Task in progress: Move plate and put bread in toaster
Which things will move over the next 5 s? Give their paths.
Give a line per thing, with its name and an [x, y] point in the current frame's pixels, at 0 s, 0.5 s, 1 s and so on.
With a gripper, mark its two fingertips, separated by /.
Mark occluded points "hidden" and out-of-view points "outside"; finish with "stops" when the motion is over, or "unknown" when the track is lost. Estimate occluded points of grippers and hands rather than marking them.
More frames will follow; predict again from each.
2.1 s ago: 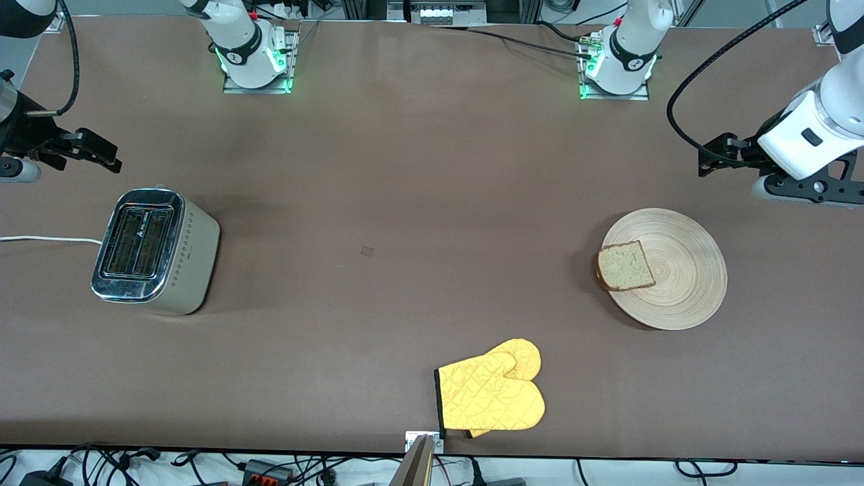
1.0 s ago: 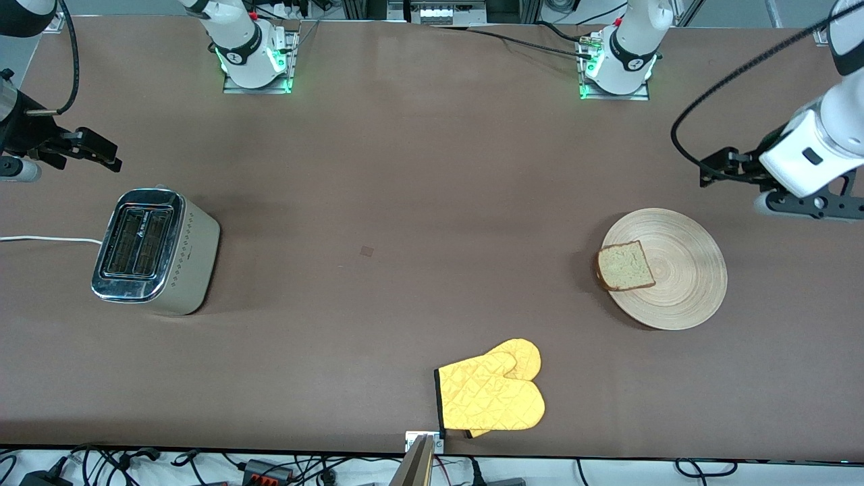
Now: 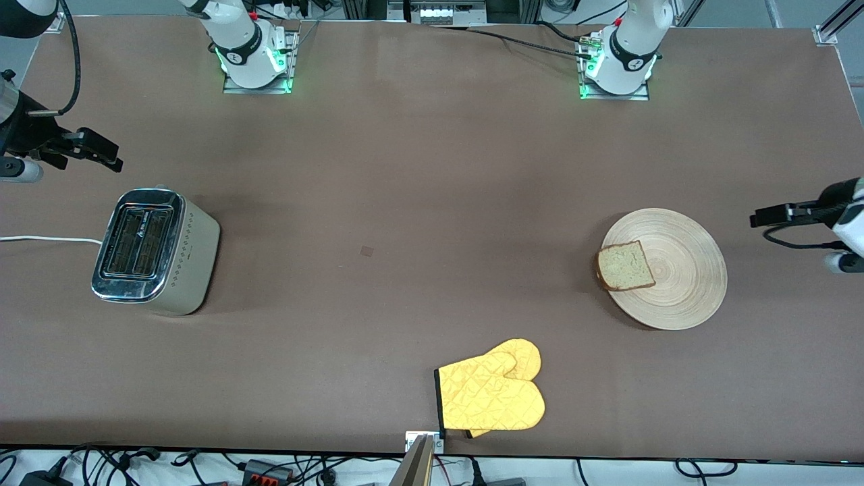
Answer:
round wooden plate: [664, 269] [664, 269] [664, 269] [664, 269] [664, 268] [664, 268] [652, 267] [604, 268] [554, 269] [489, 270] [457, 267]
slice of bread: [625, 266] [625, 266] [625, 266] [625, 265] [623, 263] [621, 260] [608, 258] [561, 258] [513, 259] [447, 263] [415, 260]
robot's left gripper: [753, 221]/[802, 219] [761, 244]/[786, 242] [737, 260]/[746, 266] [726, 261]/[729, 268] [715, 260]/[718, 269] [702, 262]/[703, 265] [702, 263]/[703, 264] [672, 254]/[672, 255] [594, 267]/[594, 268] [528, 264]/[529, 265] [496, 258]/[498, 260]

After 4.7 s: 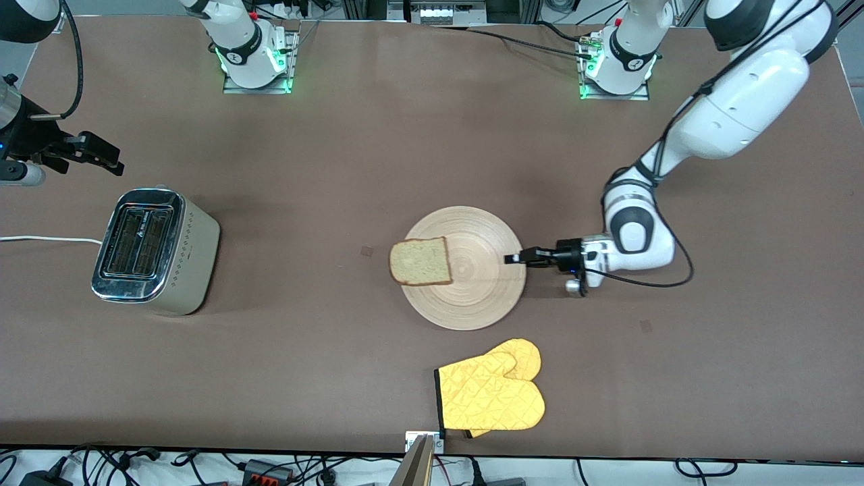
slice of bread: [420, 262] [412, 259] [412, 259] [412, 259] [412, 259] [412, 259] [412, 259] [413, 260] [414, 262] [381, 263] [276, 247]
robot's left gripper: [505, 261]/[506, 261] [500, 261]/[505, 264] [540, 255]/[546, 269] [581, 247]/[589, 268] [628, 239]/[646, 260] [643, 232]/[681, 257] [683, 210]/[735, 228] [714, 190]/[771, 201] [712, 187]/[768, 192] stops
robot's right gripper: [69, 169]/[119, 171] [70, 171]/[120, 173] [124, 201]/[171, 199] [226, 250]/[267, 240] [291, 264]/[327, 256] [349, 256]/[384, 253] [366, 259]/[398, 261] [374, 260]/[402, 261] [389, 265]/[394, 265] [380, 267]/[384, 267] [255, 245]/[259, 245]

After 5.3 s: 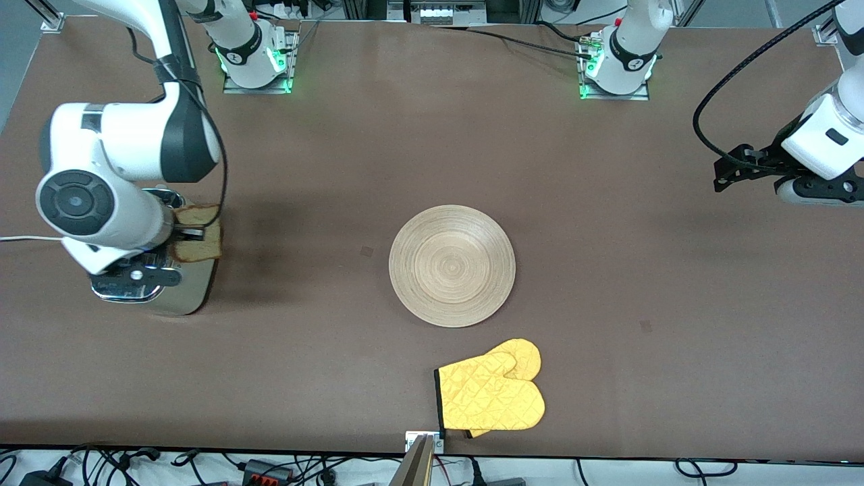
slice of bread: [193, 232] [125, 227] [119, 235] [132, 239] [138, 242] stops
robot's right gripper: [178, 234]/[184, 235] [101, 228]/[107, 229] [91, 237]/[98, 237] [115, 240]/[120, 240] [113, 251]/[119, 251] [128, 248]/[133, 248] [132, 246]/[141, 247] [99, 231]/[143, 236] [79, 228]/[131, 234] [80, 224]/[132, 229] [74, 224]/[124, 229]

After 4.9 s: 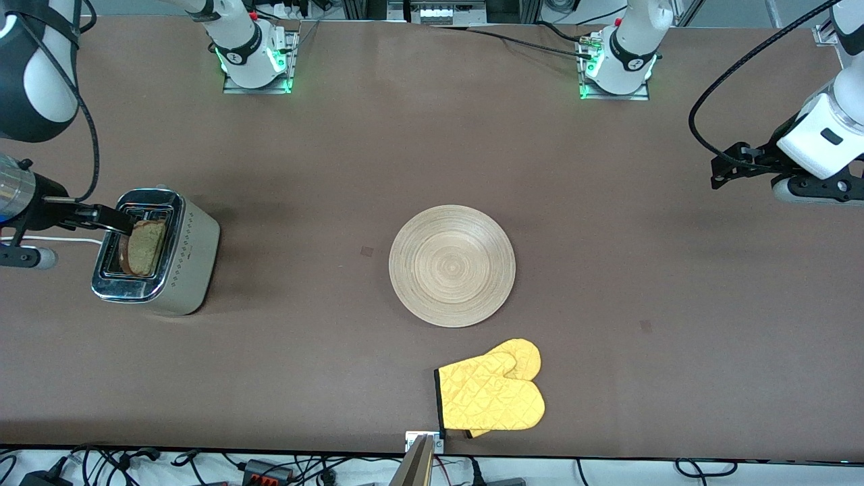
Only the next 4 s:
robot's right gripper: [77, 224]/[128, 230] [47, 222]/[94, 227] [44, 216]/[96, 218] [66, 191]/[115, 192] [64, 180]/[115, 181] stops

